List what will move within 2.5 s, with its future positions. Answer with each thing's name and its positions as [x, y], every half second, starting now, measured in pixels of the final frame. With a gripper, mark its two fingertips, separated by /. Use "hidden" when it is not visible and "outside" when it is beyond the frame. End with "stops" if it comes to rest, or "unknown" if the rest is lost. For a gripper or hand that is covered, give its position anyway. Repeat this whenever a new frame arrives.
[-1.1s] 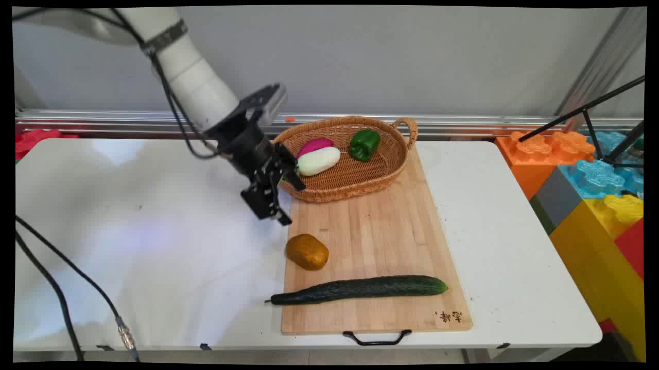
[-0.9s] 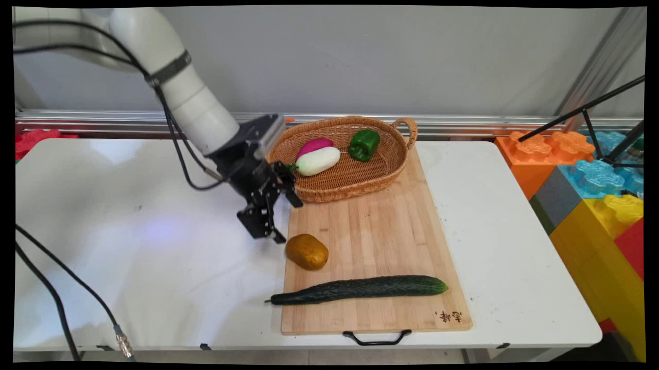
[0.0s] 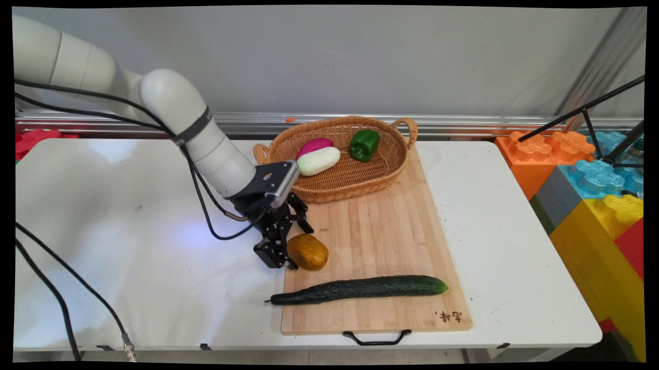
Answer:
brown potato: [307, 252] [314, 247] [342, 214] [365, 161] [369, 156] [368, 161]
black robot gripper: [295, 267]/[311, 231] [308, 260]/[314, 233] [337, 227]/[340, 203] [362, 174]/[362, 153] [371, 162]/[369, 143] [374, 161]/[371, 144]

